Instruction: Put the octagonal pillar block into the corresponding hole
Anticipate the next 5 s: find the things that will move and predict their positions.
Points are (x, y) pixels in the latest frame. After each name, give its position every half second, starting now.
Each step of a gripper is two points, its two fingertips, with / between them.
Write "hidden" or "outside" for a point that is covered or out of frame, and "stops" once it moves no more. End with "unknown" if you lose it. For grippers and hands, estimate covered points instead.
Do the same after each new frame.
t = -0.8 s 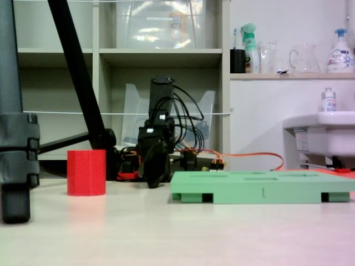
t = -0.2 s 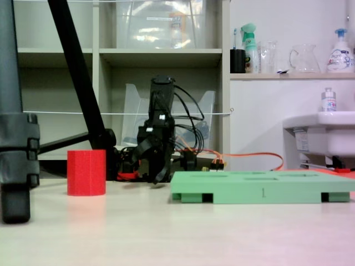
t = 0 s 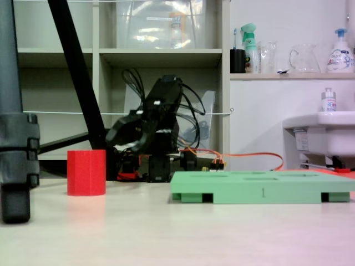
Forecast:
red octagonal pillar block: (87, 172) (87, 172) (87, 172) (87, 172) (85, 173) (84, 173) (83, 173) (83, 173) (86, 172) (88, 172) (101, 162)
gripper: (119, 162)/(137, 168) (93, 88)/(104, 88) (79, 109)/(110, 111) (66, 146)/(103, 148) (62, 148)/(100, 151) (67, 160)/(106, 162) (66, 156)/(107, 159) (60, 159)/(100, 161) (63, 172)/(102, 172) (68, 172)/(104, 171) (86, 153)/(117, 152)

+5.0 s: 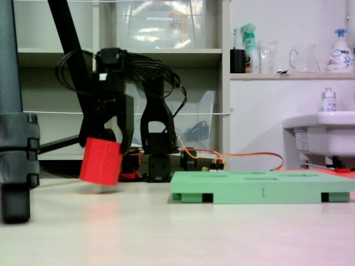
red octagonal pillar block: (101, 162) (160, 129) (225, 136) (238, 144) (247, 151) (246, 156) (249, 166) stops
gripper: (86, 153)/(117, 152) (141, 120)/(172, 118) (207, 128)/(236, 125) (231, 140)/(259, 136) (229, 143)/(259, 140) (233, 152)/(263, 148) (237, 157)/(266, 154) (224, 133)/(255, 128) (176, 81)/(183, 106) (162, 154)/(162, 178) (159, 174)/(162, 191)

